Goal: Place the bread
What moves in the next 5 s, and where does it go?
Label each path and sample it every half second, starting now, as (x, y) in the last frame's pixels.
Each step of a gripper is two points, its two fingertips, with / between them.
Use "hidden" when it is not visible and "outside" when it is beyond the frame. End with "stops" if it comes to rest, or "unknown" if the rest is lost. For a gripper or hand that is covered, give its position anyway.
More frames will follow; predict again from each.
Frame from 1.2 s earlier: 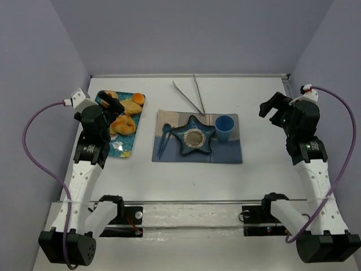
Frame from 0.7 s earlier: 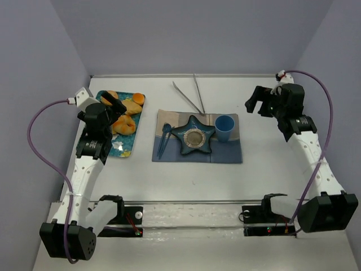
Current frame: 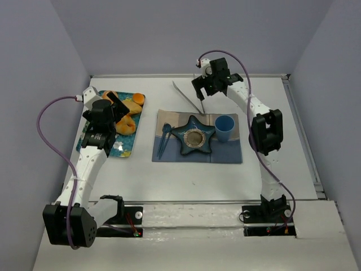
metal tongs: (192, 95) (192, 95) (193, 95) (194, 94) (176, 95) (156, 107) (145, 123) (143, 126) (142, 128) (158, 128) (193, 140)
golden twisted bread roll: (123, 125) (123, 125) (123, 125) (123, 125) (123, 125) (123, 125) (123, 125) (123, 125) (123, 123) (140, 117) (179, 125)
robot's left gripper: (106, 116)/(122, 104) (105, 116)/(122, 105) (104, 117)/(120, 105) (102, 118)/(118, 106) (98, 115)/(114, 102) (97, 120)/(111, 104) (97, 121)/(111, 106) (98, 121)/(111, 106) (99, 122)/(112, 107) (100, 122)/(113, 107) (107, 124)/(120, 110)
robot's right gripper: (198, 97)/(211, 88) (191, 104)/(204, 97) (189, 105)/(202, 98) (194, 101)/(198, 99) (185, 81)/(187, 79) (154, 124)/(158, 117) (148, 132)/(155, 122) (144, 135)/(150, 125) (146, 136)/(147, 133) (152, 123)/(155, 119) (200, 146)/(204, 144)

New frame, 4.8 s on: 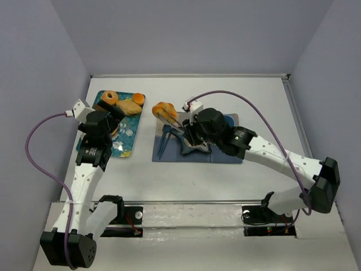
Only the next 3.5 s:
metal tongs: (180, 128) (203, 149) (201, 133) (214, 93) (201, 91) (195, 97) stops
golden twisted bread roll: (165, 112) (193, 137) stops
robot's left gripper: (104, 123)/(117, 108) (108, 124)/(122, 110) (107, 124)/(121, 110) (108, 123)/(121, 110) (109, 120)/(123, 107) (109, 118)/(124, 106) (107, 116)/(121, 103) (107, 122)/(121, 108)
robot's right gripper: (183, 133)/(188, 130) (203, 157)/(213, 152) (196, 141)/(208, 135) (216, 91)/(225, 87) (202, 91)/(207, 84) (199, 98)/(208, 88) (224, 77)/(244, 73) (244, 114)/(261, 119)

